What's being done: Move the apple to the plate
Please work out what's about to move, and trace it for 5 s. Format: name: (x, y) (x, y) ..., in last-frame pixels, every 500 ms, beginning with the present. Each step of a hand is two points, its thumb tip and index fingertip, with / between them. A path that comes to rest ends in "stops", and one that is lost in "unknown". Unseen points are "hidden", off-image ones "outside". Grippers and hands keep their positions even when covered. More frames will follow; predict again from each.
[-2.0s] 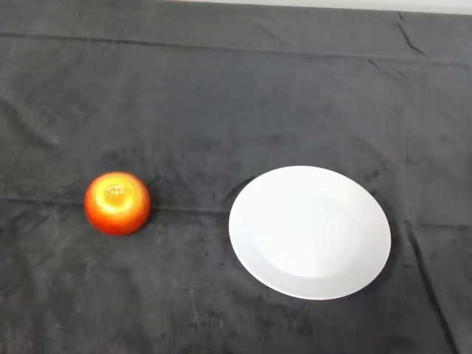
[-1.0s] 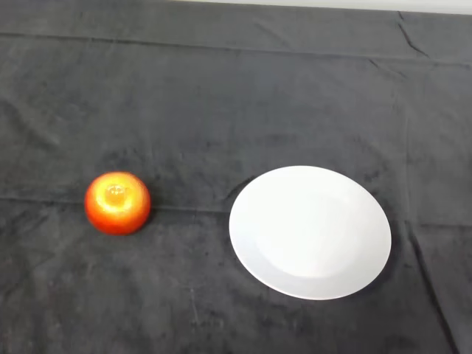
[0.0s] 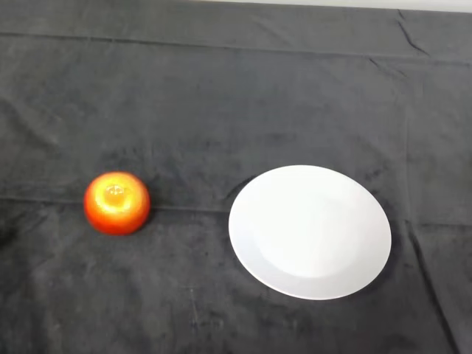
red-yellow apple: (117, 204) (117, 204) (117, 204) (117, 204) (136, 212) (153, 212) (176, 205) (213, 198) (259, 209) (303, 226) (320, 225)
black robot hand: outside (58, 218)/(0, 122) (111, 237)/(0, 124) (143, 255)/(56, 130) (162, 246)/(145, 170) (176, 248)/(167, 172) (198, 242)/(192, 163) (230, 236)/(232, 156) (269, 251)/(284, 167) (304, 268)/(336, 190) (316, 271)/(353, 175)

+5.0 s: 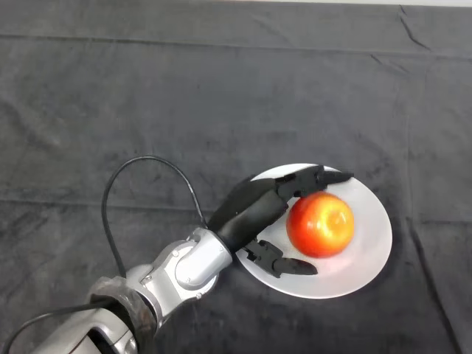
red-yellow apple: (320, 225) (320, 221) (317, 214) (321, 221) (319, 215) (321, 218) stops
black robot hand: (316, 271)/(353, 175) (302, 265)/(327, 136) (245, 245)/(254, 100) (199, 222)/(169, 64) (150, 229)/(88, 79) (103, 223)/(1, 91) (44, 215)/(0, 111) (11, 211)/(0, 122) outside outside outside

